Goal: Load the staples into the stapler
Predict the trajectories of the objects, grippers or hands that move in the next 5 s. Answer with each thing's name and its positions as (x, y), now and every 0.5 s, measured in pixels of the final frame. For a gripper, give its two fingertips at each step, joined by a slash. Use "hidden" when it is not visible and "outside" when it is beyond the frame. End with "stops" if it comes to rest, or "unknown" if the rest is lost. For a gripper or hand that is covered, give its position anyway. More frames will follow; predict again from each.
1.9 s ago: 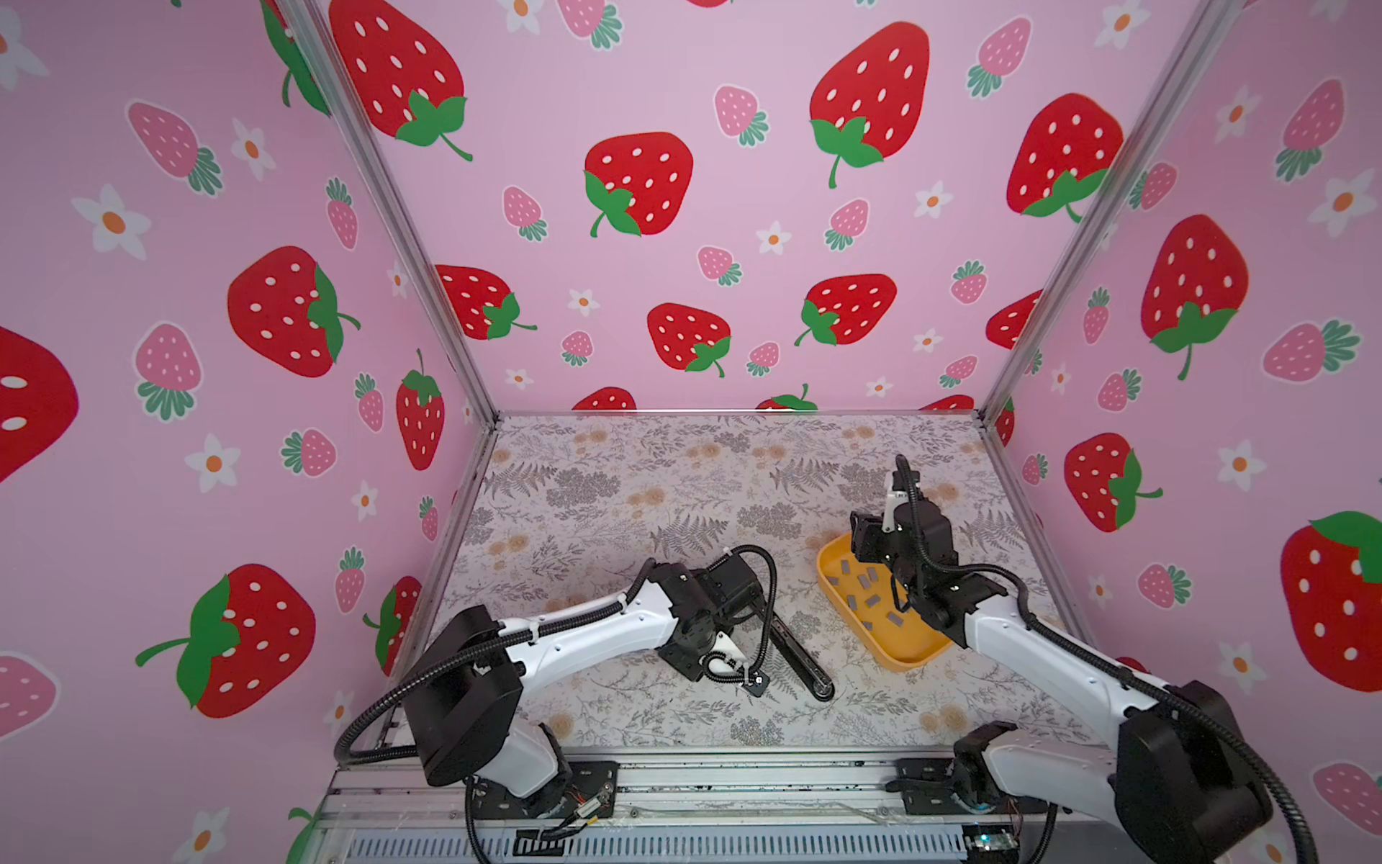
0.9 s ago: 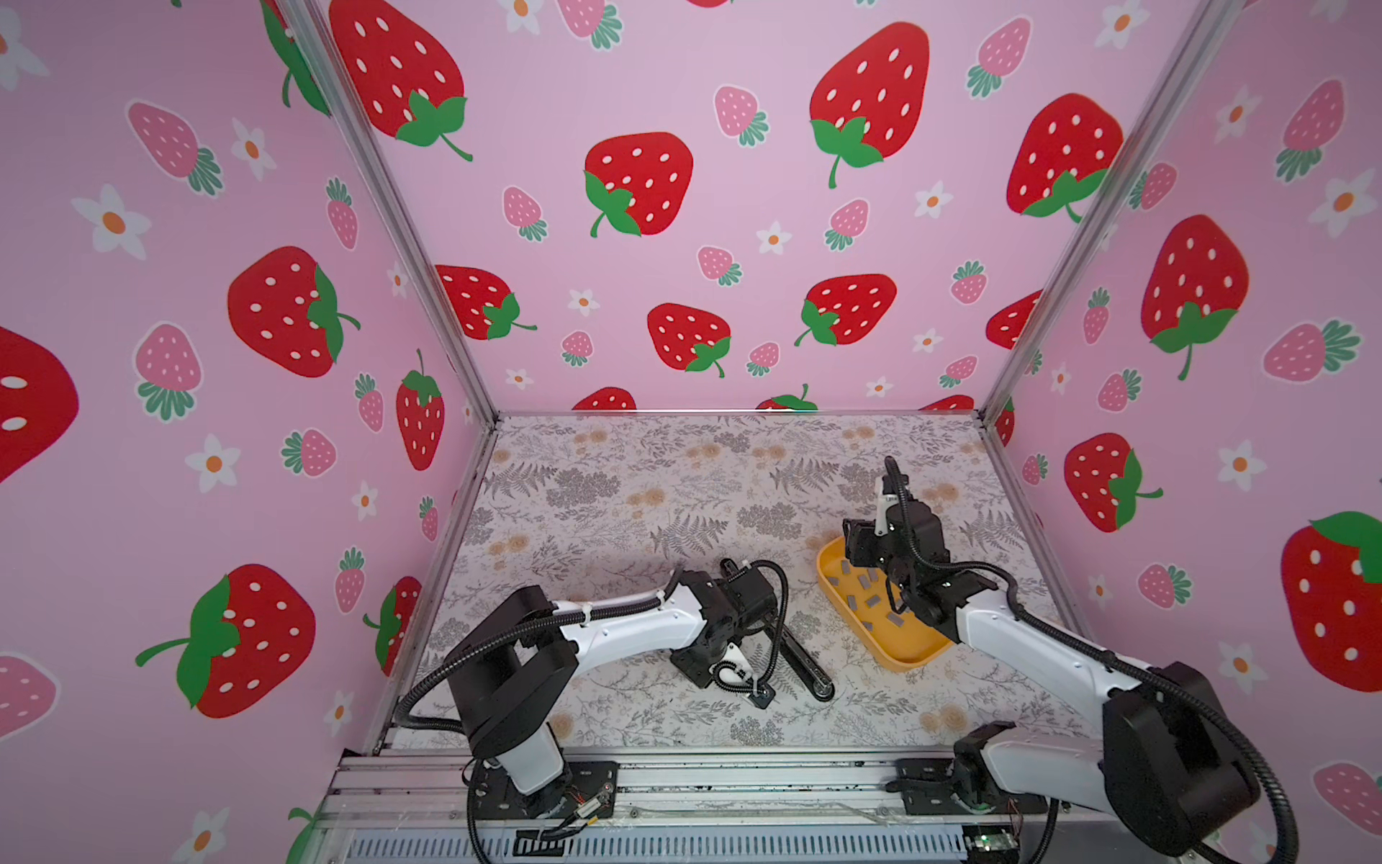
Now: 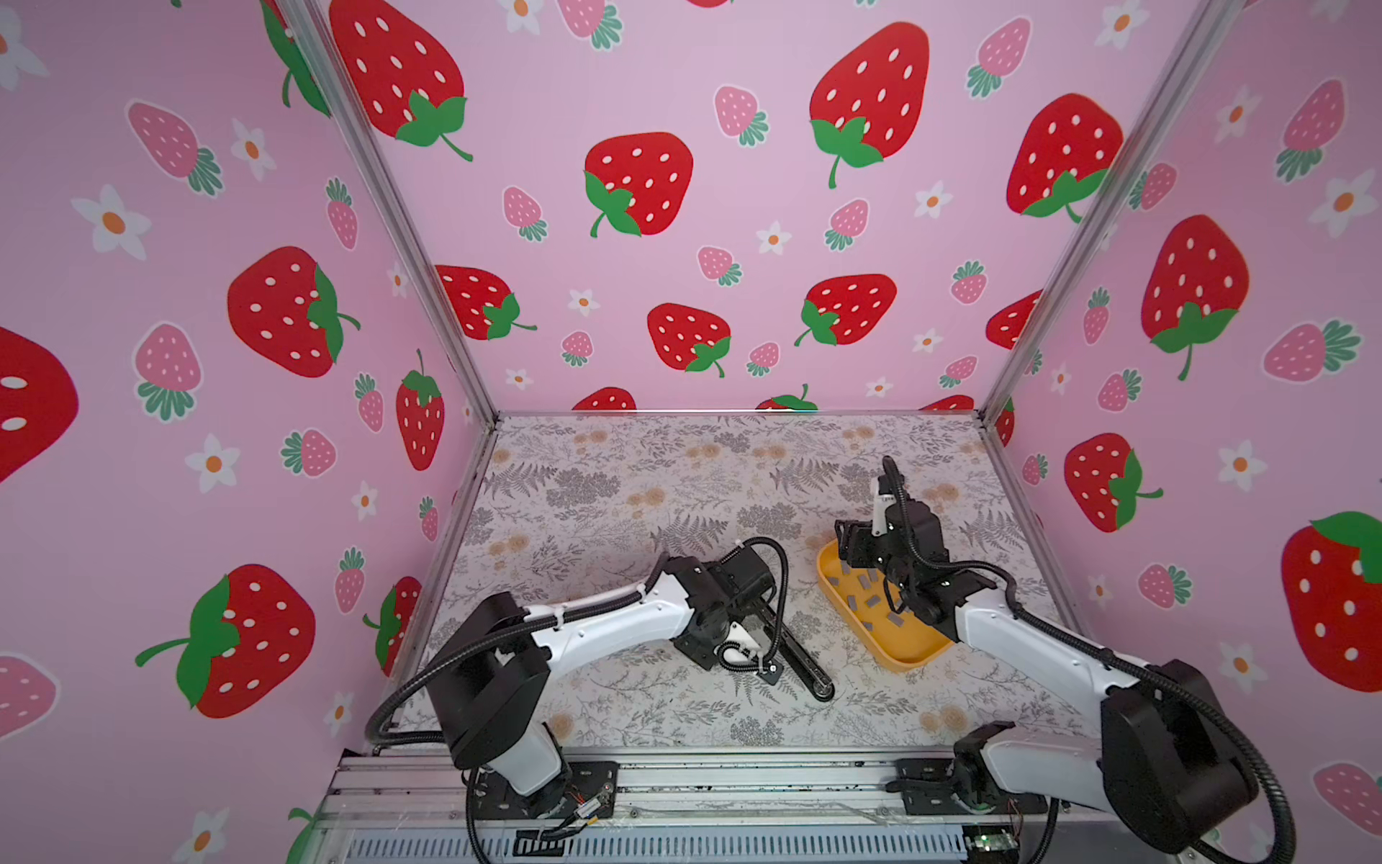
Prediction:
robot's left gripper: (729, 632)/(722, 642) (755, 524)/(756, 537) (759, 533)/(760, 546) (764, 538)/(765, 551) (764, 541)/(765, 555) (765, 551)/(765, 564) (763, 550)/(763, 563) stops
robot's right gripper: (838, 522)/(870, 523) (815, 531)/(844, 524) (765, 563)/(784, 542) (765, 561)/(780, 543) (769, 558)/(783, 541) (769, 555)/(785, 538) (770, 544)/(787, 530) (780, 542)/(797, 530) (772, 549)/(787, 534) (763, 553)/(777, 539) (758, 548)/(771, 535)

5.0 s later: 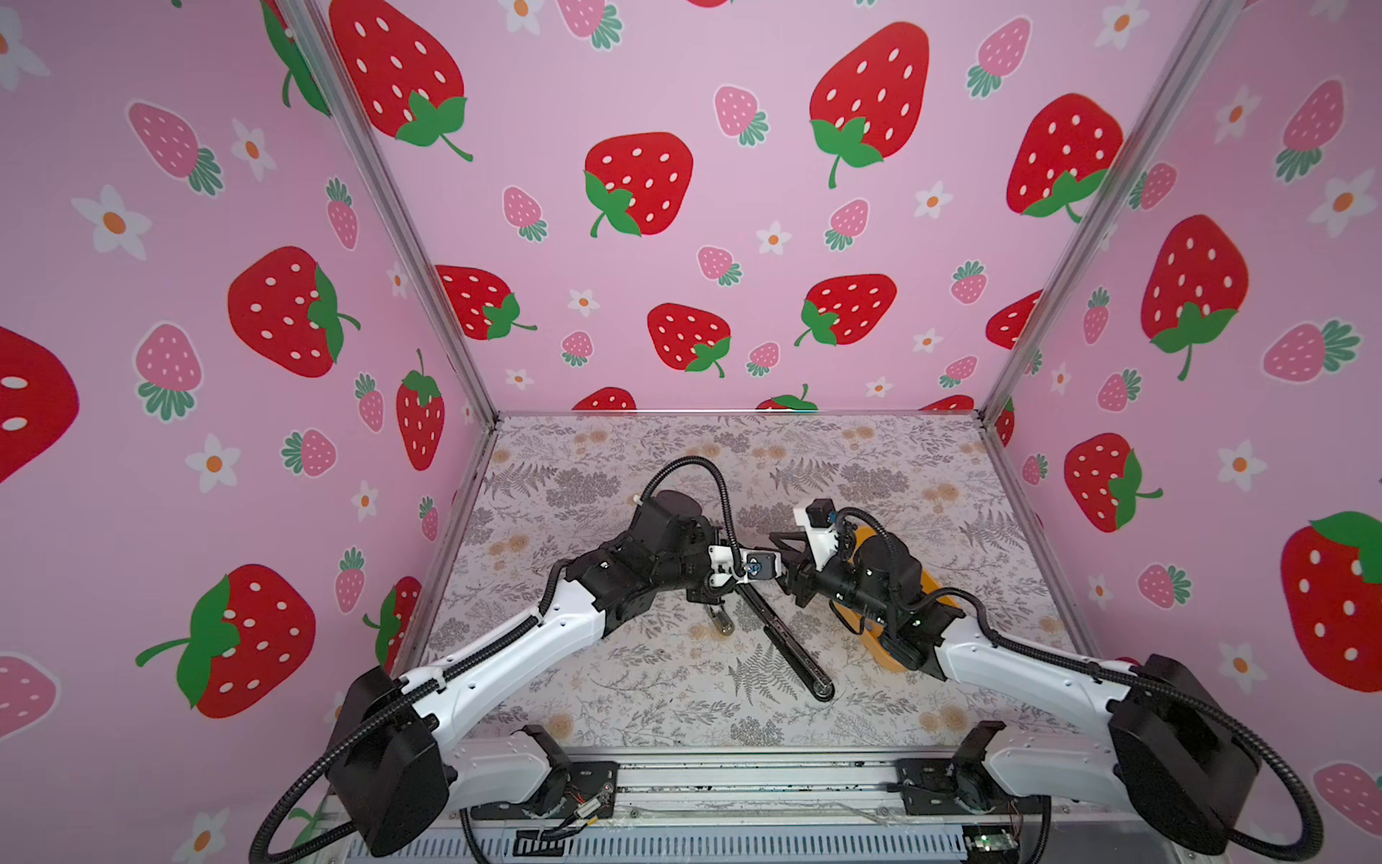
robot's left gripper: (754, 547)/(755, 560) (756, 544)/(757, 557) (756, 539)/(757, 553) (768, 565)/(767, 579) (776, 581)/(773, 596) (776, 581)/(773, 596) (752, 509)/(758, 542) (667, 451)/(689, 472) (629, 439)/(655, 456) stops
robot's right gripper: (758, 548)/(771, 535) (759, 545)/(770, 537) (769, 550)/(789, 535) (768, 600)/(790, 559) (745, 602)/(759, 567) (743, 599)/(749, 581) (762, 564)/(772, 552) (726, 558)/(738, 550) (683, 624)/(695, 615) (686, 635)/(698, 627) (693, 641)/(708, 632)

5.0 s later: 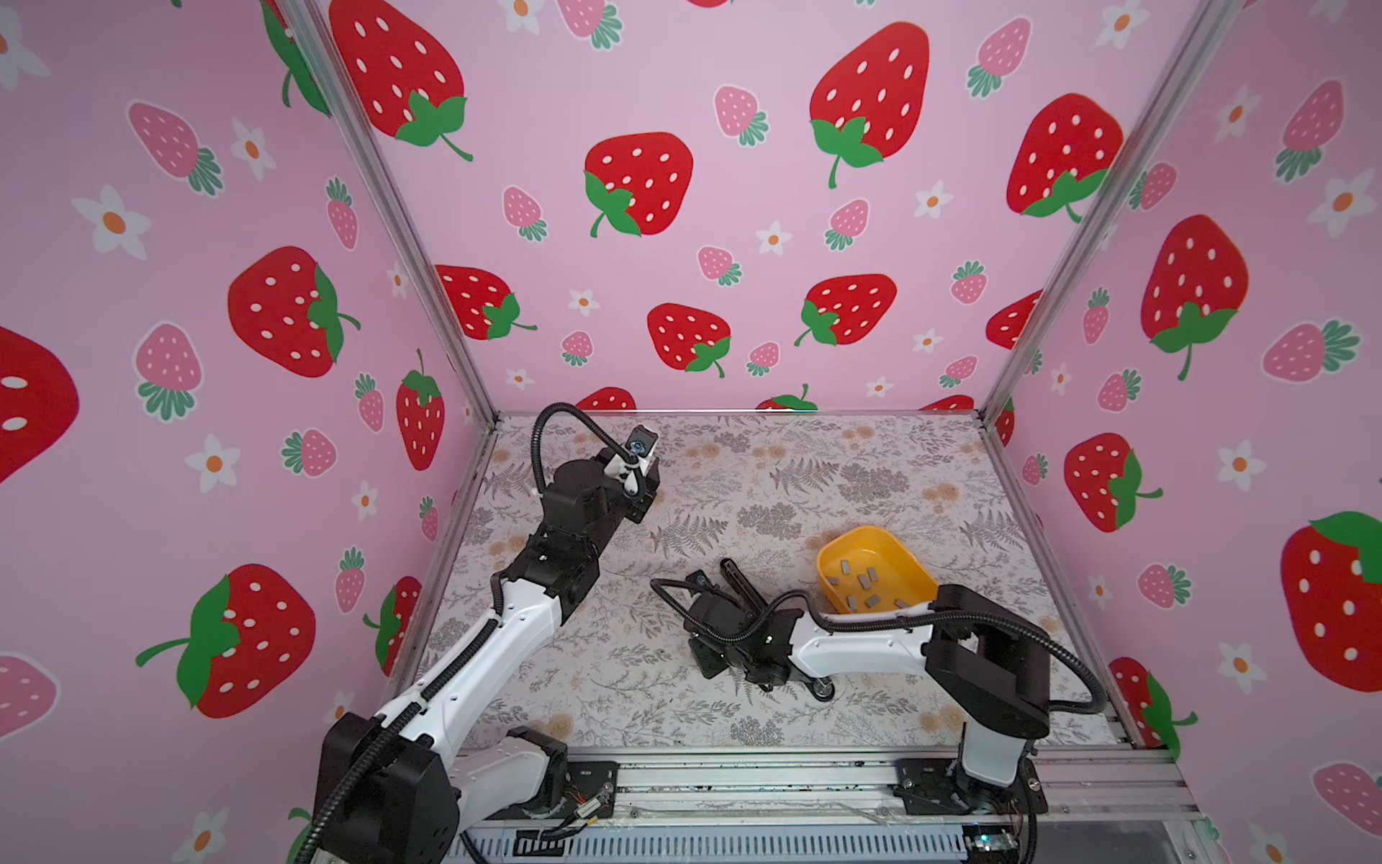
robot's left gripper: (627, 440)/(653, 456) (626, 441)/(652, 456) (621, 427)/(664, 446) (611, 422)/(668, 441) (614, 426)/(669, 442) (614, 428)/(667, 443) (615, 429)/(668, 444) (615, 429)/(667, 444) (615, 430)/(667, 444) (589, 437)/(645, 432) (607, 443)/(655, 442)
robot's right gripper: (693, 641)/(708, 632) (692, 641)/(717, 627) (781, 547)/(807, 541) (879, 569)/(902, 569) (866, 572)/(883, 572) (866, 567)/(880, 567) (871, 570)/(882, 570) (868, 571)/(879, 572) (870, 571)/(875, 572) (878, 566)/(883, 567) (846, 549)/(851, 548)

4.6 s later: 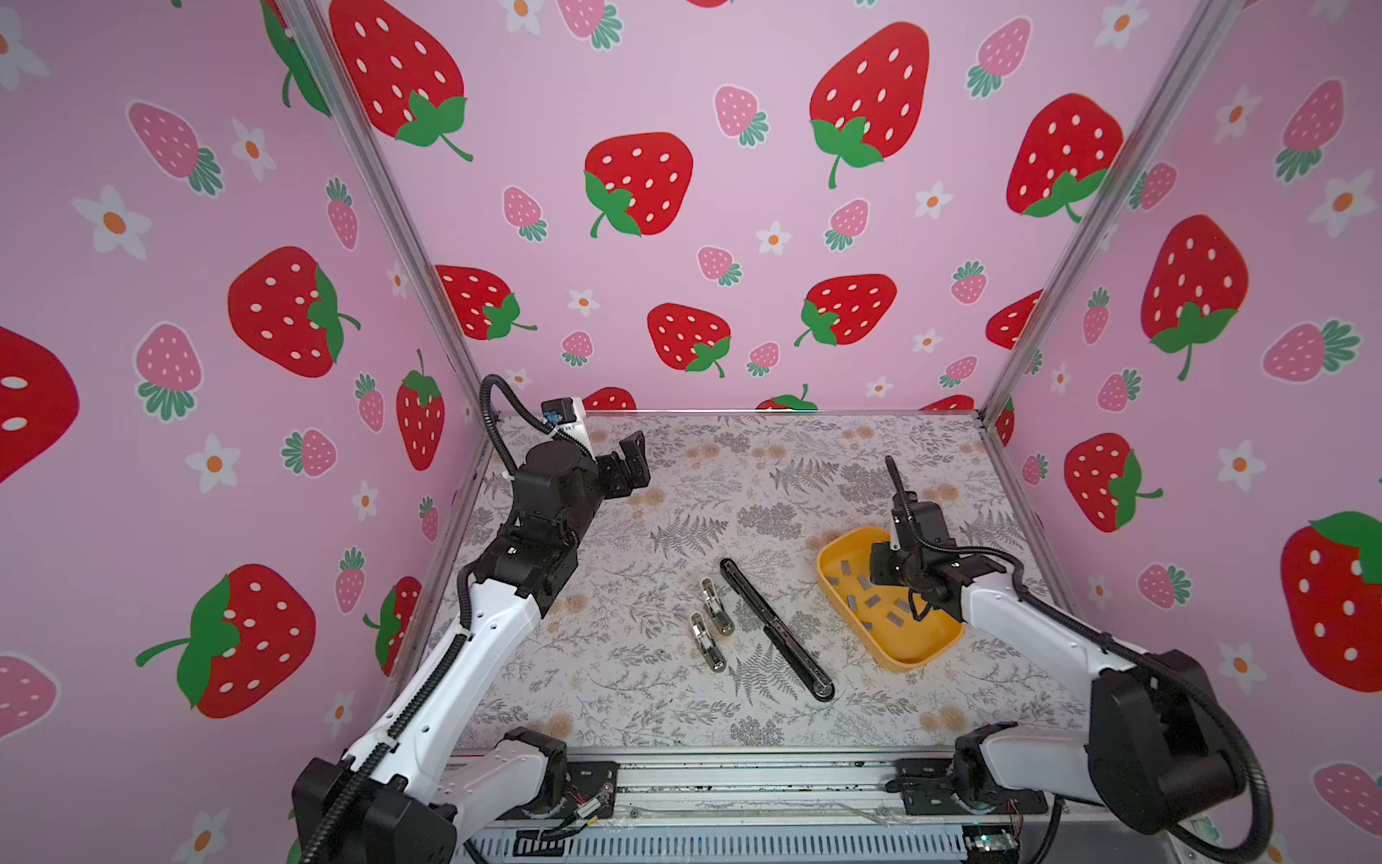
robot's left gripper: (584, 440)/(639, 433) (616, 438)/(662, 439) (625, 440)/(665, 442) stops
robot's right gripper: (879, 557)/(884, 557) (832, 561)/(837, 559) (800, 634)/(804, 630) stops

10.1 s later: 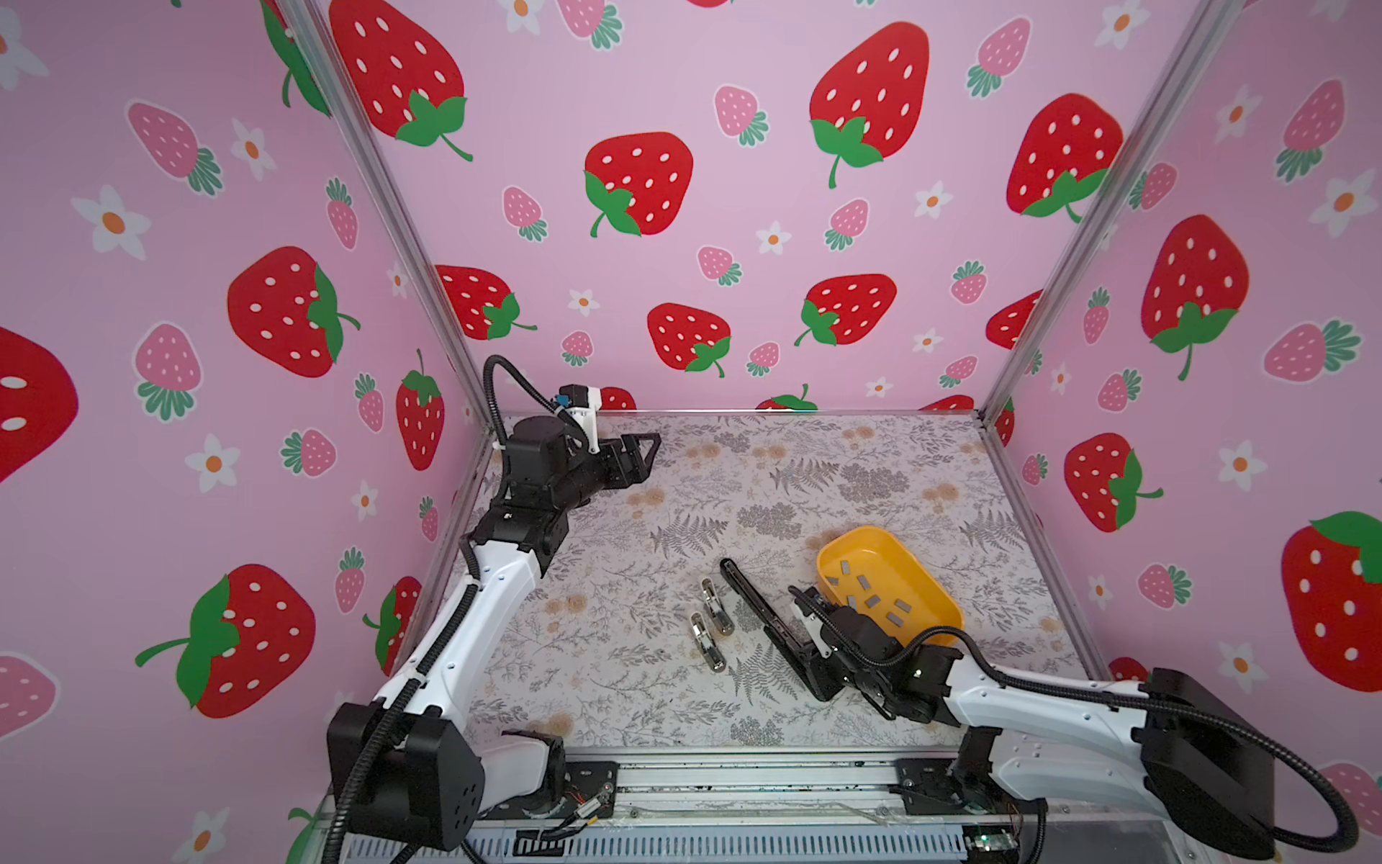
robot's left gripper: (621, 437)/(657, 437) (624, 438)/(657, 435) (605, 520)/(637, 512) (586, 529)/(623, 519) (582, 534)/(621, 524) (582, 537)/(620, 527) (578, 537)/(617, 527) (575, 540)/(614, 529) (567, 536)/(605, 516) (552, 521)/(582, 479) (546, 545)/(572, 497)
robot's right gripper: (797, 654)/(805, 649) (798, 640)/(813, 631) (879, 557)/(895, 557) (883, 595)/(900, 598) (860, 572)/(878, 573) (860, 579)/(871, 578) (861, 577)/(870, 577) (859, 578)/(872, 578) (860, 579)/(865, 579) (851, 573)/(856, 573) (850, 546)/(855, 545)

